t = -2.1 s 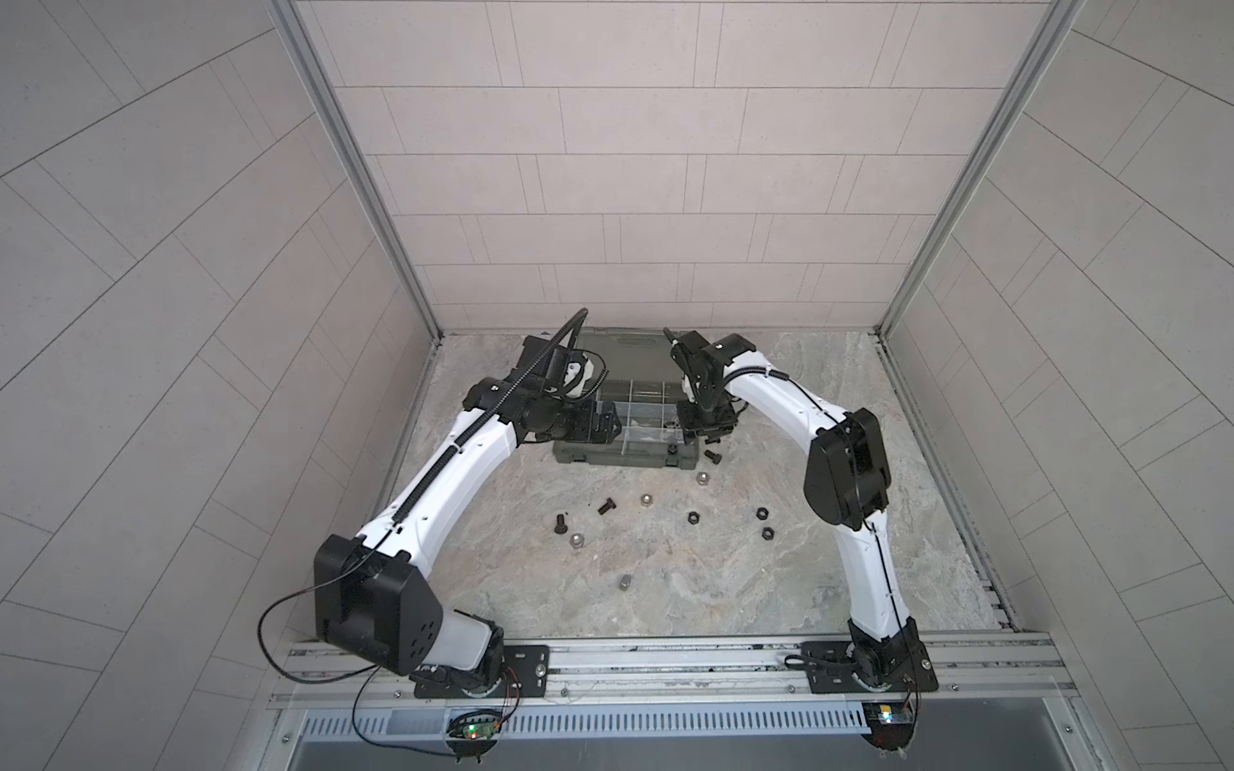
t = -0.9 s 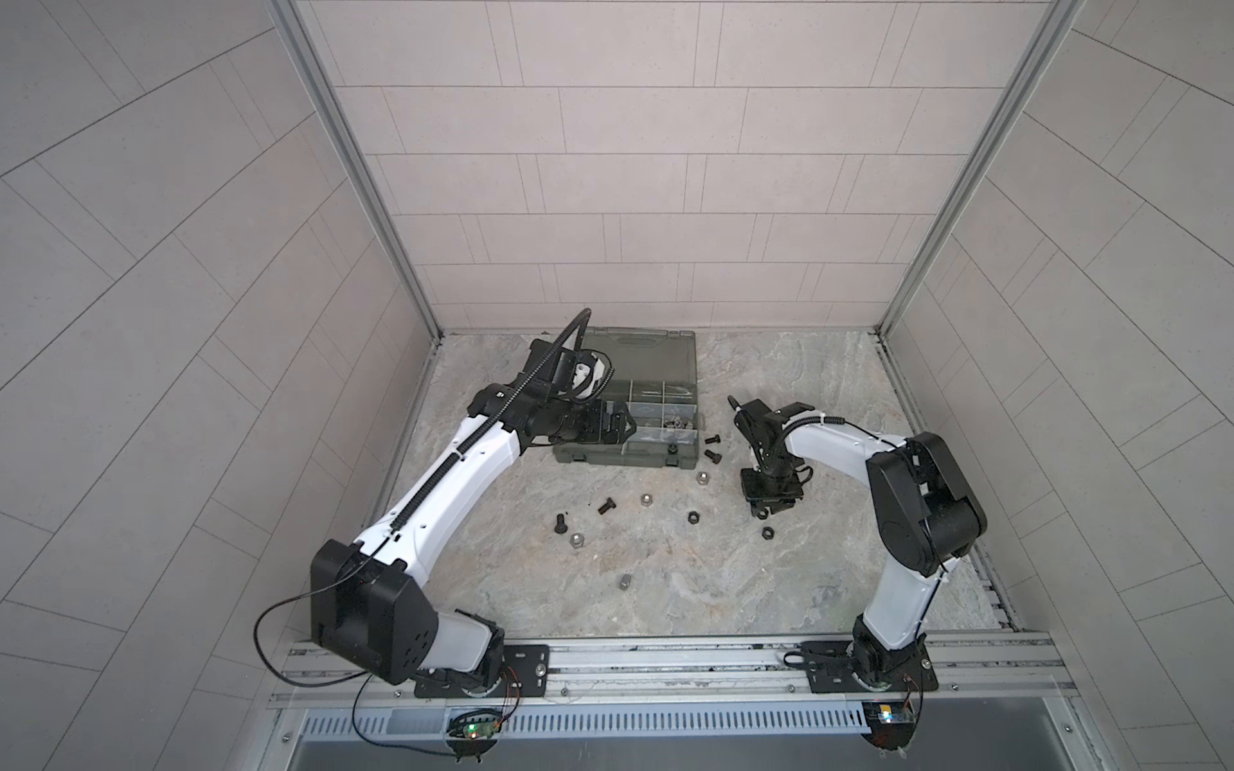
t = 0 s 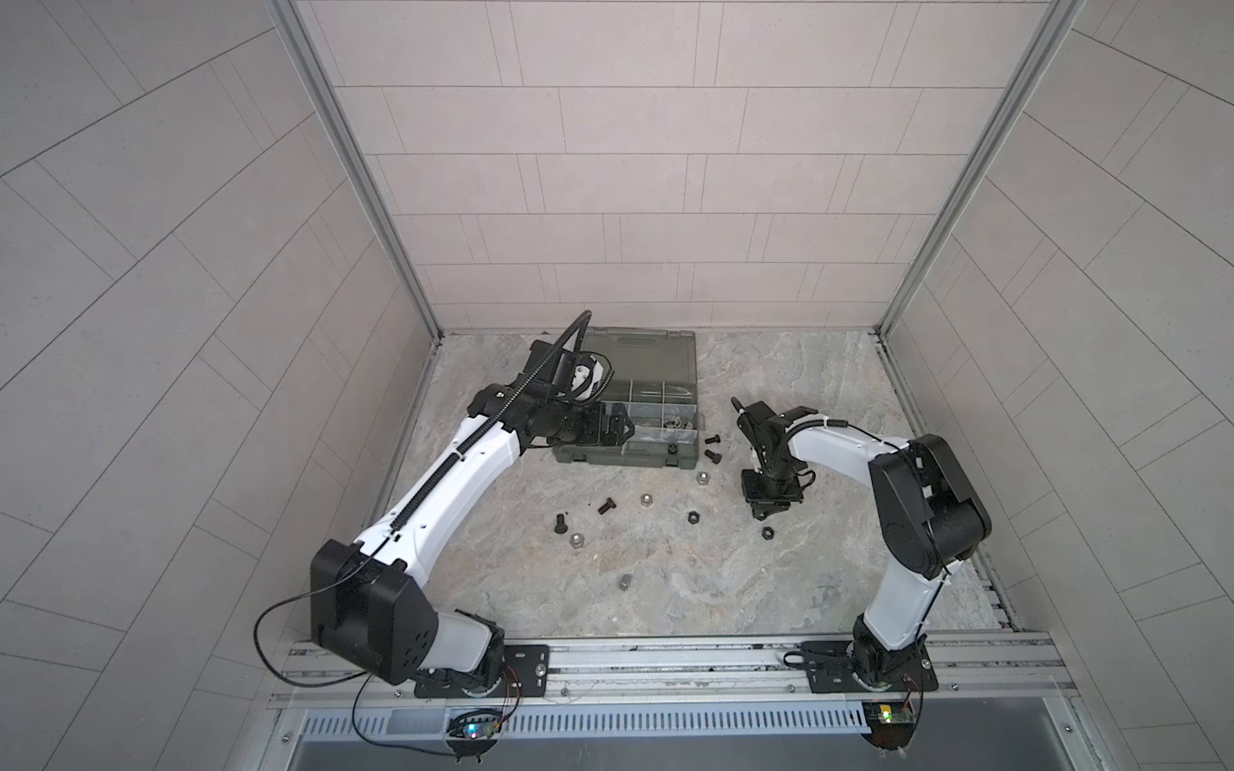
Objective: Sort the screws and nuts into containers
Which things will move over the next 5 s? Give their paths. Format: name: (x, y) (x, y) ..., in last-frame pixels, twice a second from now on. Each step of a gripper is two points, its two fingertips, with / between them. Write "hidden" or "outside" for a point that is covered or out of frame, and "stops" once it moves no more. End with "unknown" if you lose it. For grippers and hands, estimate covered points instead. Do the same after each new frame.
black nut: (760, 513) (733, 465) (688, 439) (683, 451) stops
black nut: (767, 532) (767, 532) (767, 532) (767, 532) (767, 532) (767, 532) (770, 533) (770, 535) (766, 521) (730, 469) (695, 440)
right gripper: (754, 513)/(765, 511) (727, 465)/(738, 463) (684, 439)/(694, 439) (683, 439)/(697, 441) (732, 498)/(752, 495) (750, 525)/(772, 521) (757, 531)/(776, 528) (763, 534)/(777, 532) (761, 521)/(773, 519) (726, 469)/(736, 467) (689, 440)/(701, 439)

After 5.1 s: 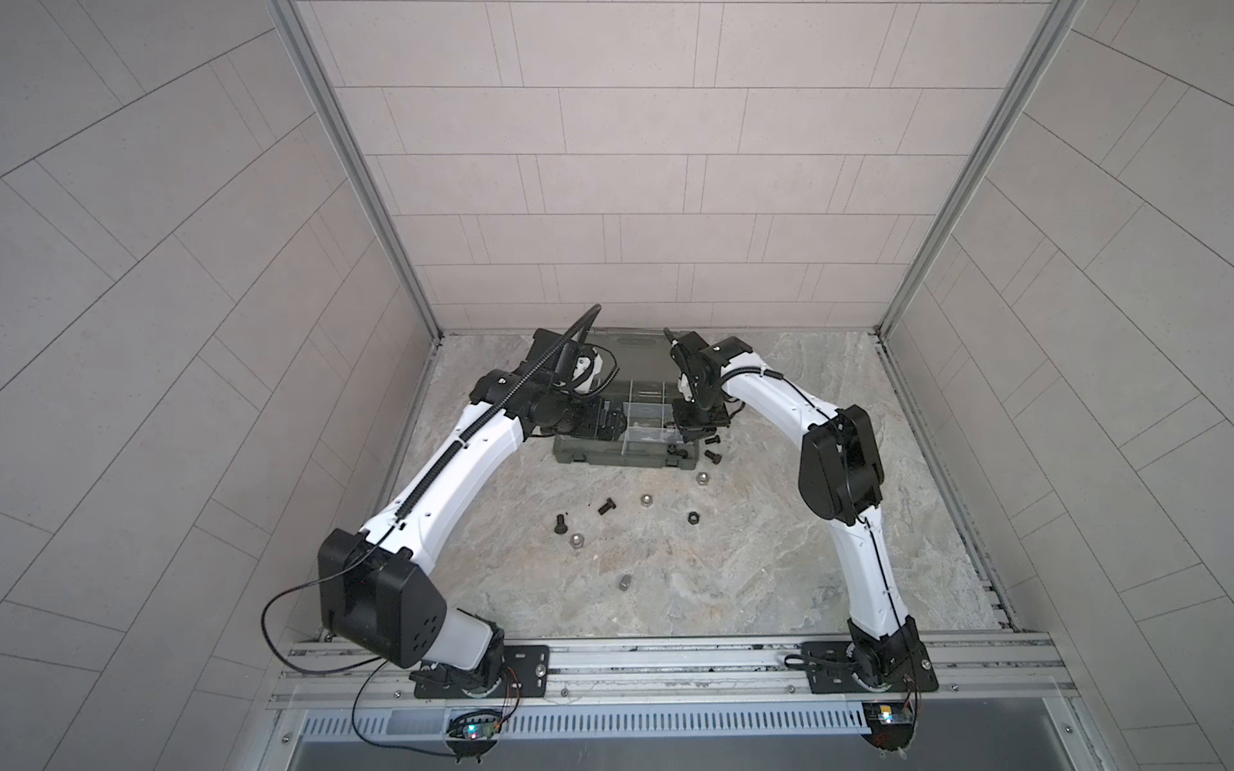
left gripper: (621, 434)/(623, 407) (615, 435)/(617, 408) (610, 444)/(611, 417) (604, 459)/(604, 432) stops
right gripper: (683, 436)/(694, 436) (678, 441)/(693, 443) (680, 468)/(696, 468) (686, 509)/(704, 505) (686, 512)/(702, 508) (685, 514)/(701, 512) (685, 516)/(700, 514) (686, 516)/(702, 513) (688, 515)/(703, 511) (690, 516)/(705, 512) (693, 522)/(706, 522)

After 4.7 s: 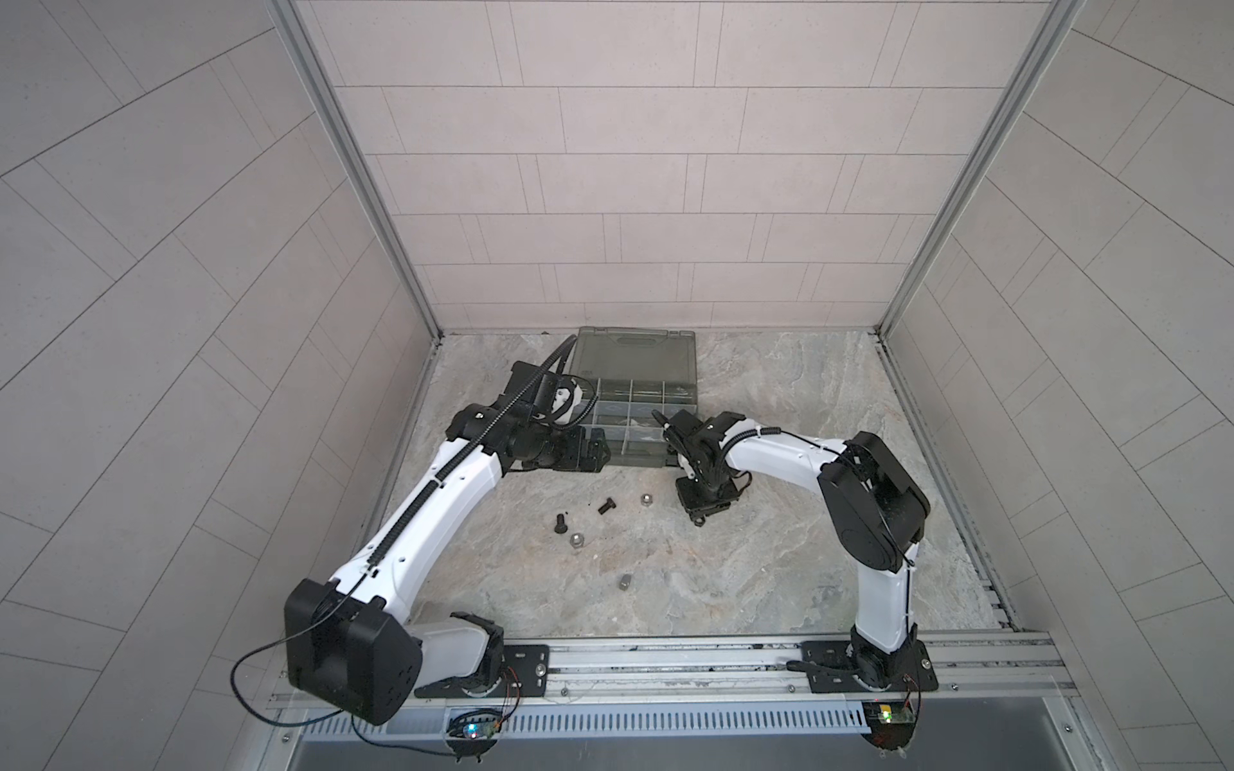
black nut: (698, 520) (698, 522) (696, 524) (696, 524) (695, 517) (693, 509) (691, 498) (684, 474) (678, 450) stops
left gripper: (605, 463)/(605, 436) (605, 465)/(605, 438) (604, 466)/(604, 439) (602, 466)/(602, 439) (602, 465)/(602, 437) (602, 464)/(603, 435) (602, 460)/(603, 431) (602, 446)/(603, 419) (602, 433)/(602, 407) (595, 428)/(595, 403) (592, 438)/(592, 410)
right gripper: (690, 517)/(706, 513) (694, 526)/(706, 528) (692, 526)/(702, 522) (692, 526)/(702, 522) (691, 518)/(700, 515) (689, 510)/(699, 507) (687, 498)/(697, 496) (681, 473)/(690, 472) (674, 448)/(684, 448) (681, 435)/(695, 438) (695, 432)/(708, 431)

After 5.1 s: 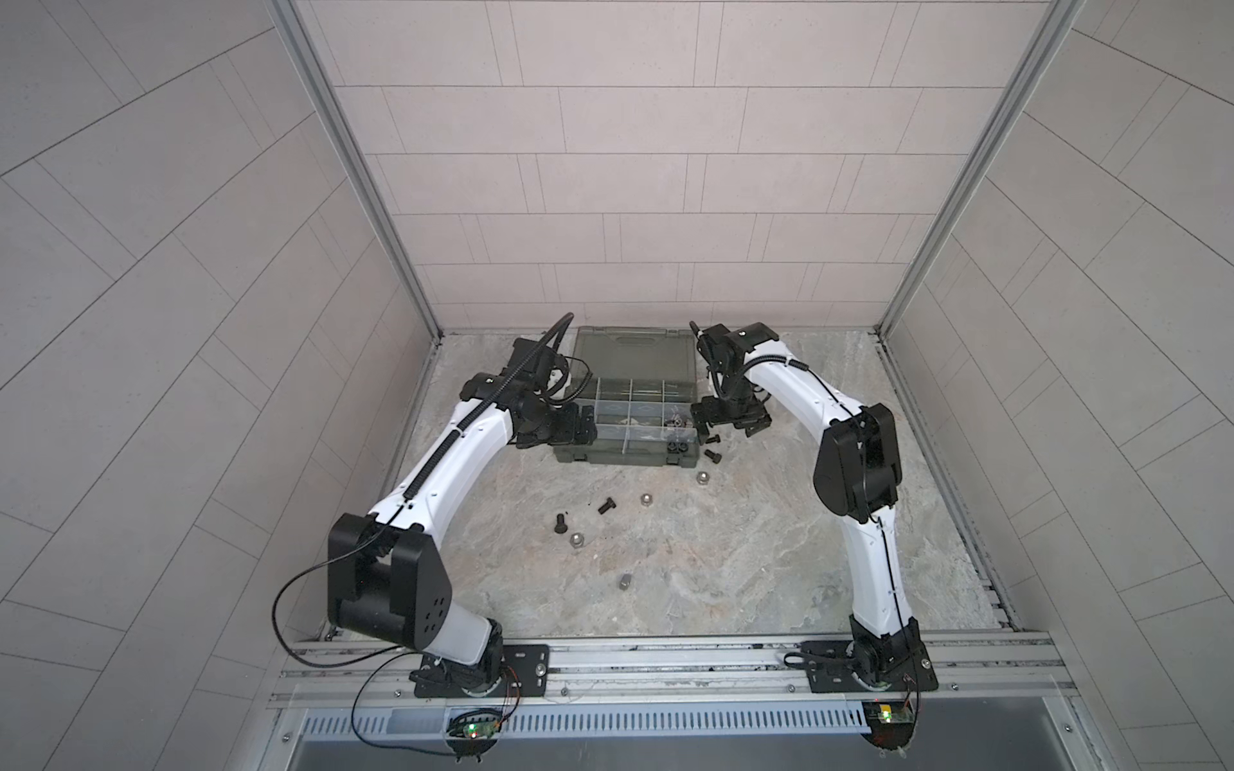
black screw: (605, 505) (605, 505) (605, 505) (605, 505) (605, 505) (605, 505) (594, 450) (588, 443) stops
left gripper: (592, 441)/(592, 412) (605, 495)/(625, 482) (600, 506)/(620, 499) (600, 510)/(619, 507) (603, 509)/(614, 507) (604, 507)/(613, 505) (592, 449)/(601, 448) (585, 439)/(595, 439) (579, 439)/(595, 439) (575, 439)/(592, 439) (548, 501)/(569, 496)
right gripper: (698, 432)/(712, 430) (715, 463)/(729, 459) (729, 471)/(744, 466) (740, 474)/(755, 468) (742, 474)/(758, 468) (742, 469)/(758, 463) (737, 455)/(754, 451) (739, 453)/(755, 449) (739, 453)/(756, 449) (738, 450)/(754, 446) (732, 461)/(747, 455)

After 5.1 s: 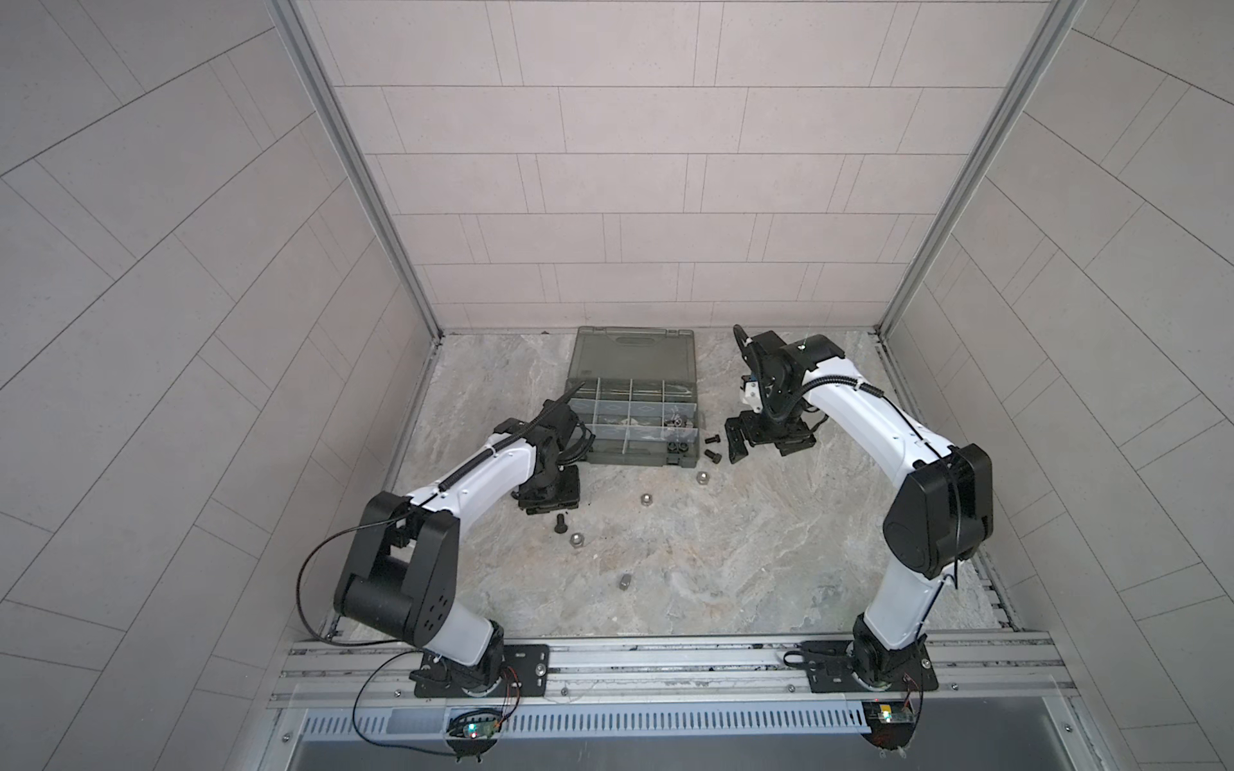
black screw: (559, 522) (559, 522) (559, 522) (559, 522) (571, 464) (581, 436) (593, 441) stops
left gripper: (544, 511)/(565, 505) (547, 518)/(567, 512) (553, 520)/(565, 518) (553, 520)/(565, 518) (566, 461)/(576, 459) (576, 432)/(586, 430) (576, 428)/(592, 426) (572, 414)/(588, 408) (580, 395)/(580, 364) (568, 407)/(568, 375) (558, 413)/(558, 381)
right gripper: (731, 463)/(746, 457) (736, 472)/(753, 466) (742, 476)/(758, 470) (742, 472)/(758, 467) (739, 459)/(755, 455) (742, 444)/(757, 440) (743, 436)/(759, 433) (735, 435)/(751, 431) (727, 439)/(744, 438) (718, 436)/(732, 436) (713, 434)/(723, 437)

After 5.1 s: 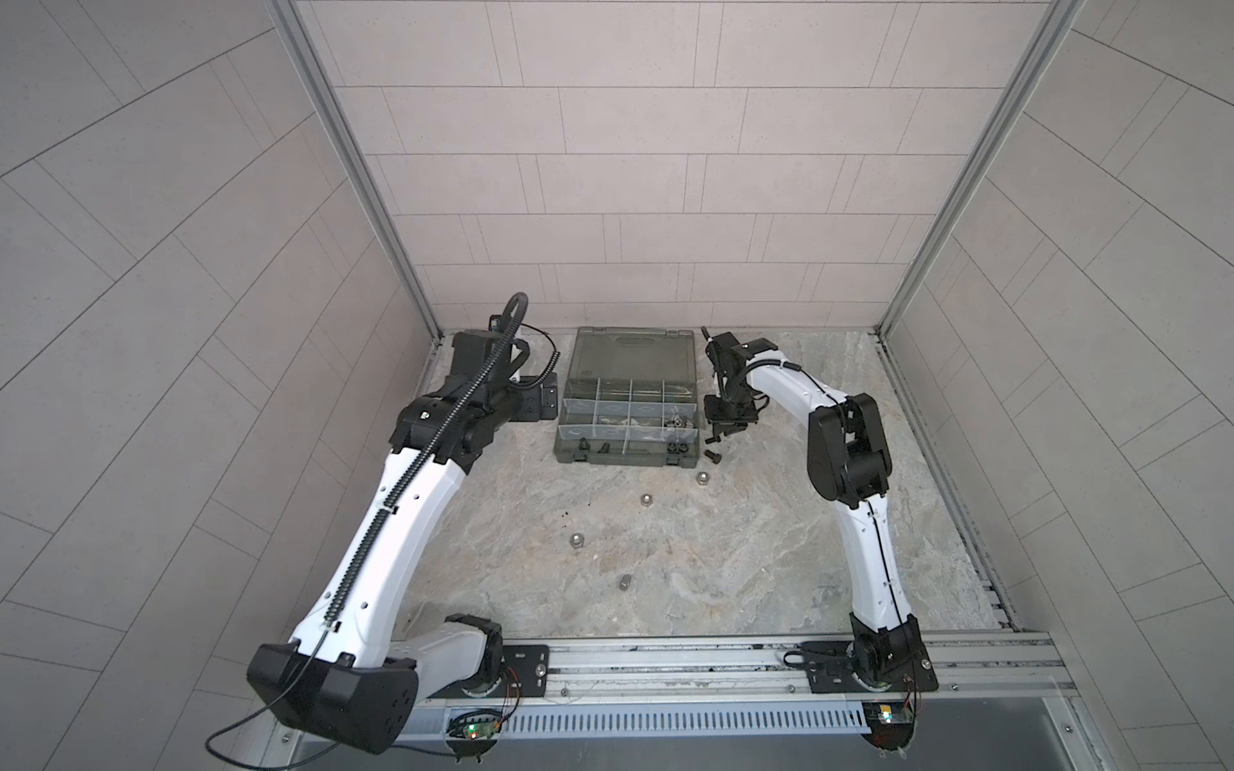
black screw: (712, 439) (712, 439) (717, 429) (709, 418) (661, 411) (615, 434) stops
left gripper: (555, 414)/(555, 382) (550, 412)/(550, 378) (550, 412)/(548, 378) (548, 415)/(546, 381) (542, 426)/(538, 393) (533, 441)/(528, 407) (532, 442)/(526, 408) (554, 425)/(548, 394) (563, 416)/(559, 384) stops
right gripper: (712, 434)/(721, 438) (710, 434)/(717, 438) (715, 423)/(723, 427) (707, 412)/(714, 416) (659, 405)/(667, 409) (615, 429)/(623, 432) (621, 427)/(635, 428) (709, 437)/(727, 437) (708, 451)/(723, 449) stops

